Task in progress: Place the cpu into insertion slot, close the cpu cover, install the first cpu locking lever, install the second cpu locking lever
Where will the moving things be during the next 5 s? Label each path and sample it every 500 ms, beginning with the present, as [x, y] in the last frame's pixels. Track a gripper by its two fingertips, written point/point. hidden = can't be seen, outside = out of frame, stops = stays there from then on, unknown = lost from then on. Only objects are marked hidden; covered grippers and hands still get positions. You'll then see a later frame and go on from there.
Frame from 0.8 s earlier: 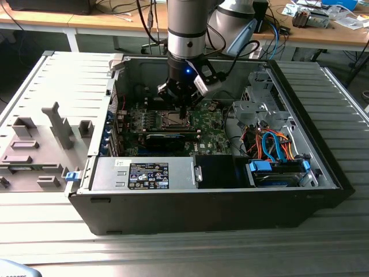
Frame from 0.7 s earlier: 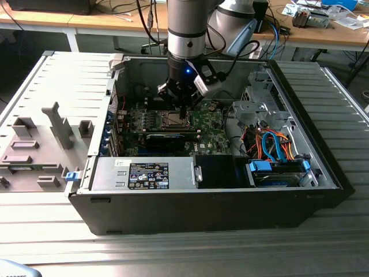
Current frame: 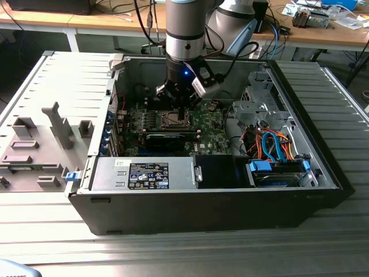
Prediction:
metal CPU locking lever: [180, 121] [180, 121] [180, 121] [180, 121] [180, 121] [180, 121] [179, 121] [177, 122] [174, 123] [173, 124] [172, 126]
gripper: [181, 120]/[181, 120] [181, 118]/[181, 118] [181, 112]/[181, 112] [181, 110]/[181, 110] [180, 114]/[180, 114] [179, 118]/[179, 118] [176, 121]/[175, 121] [171, 123]/[171, 123] [167, 125]/[167, 125] [165, 128]/[165, 128] [162, 129]/[162, 129]

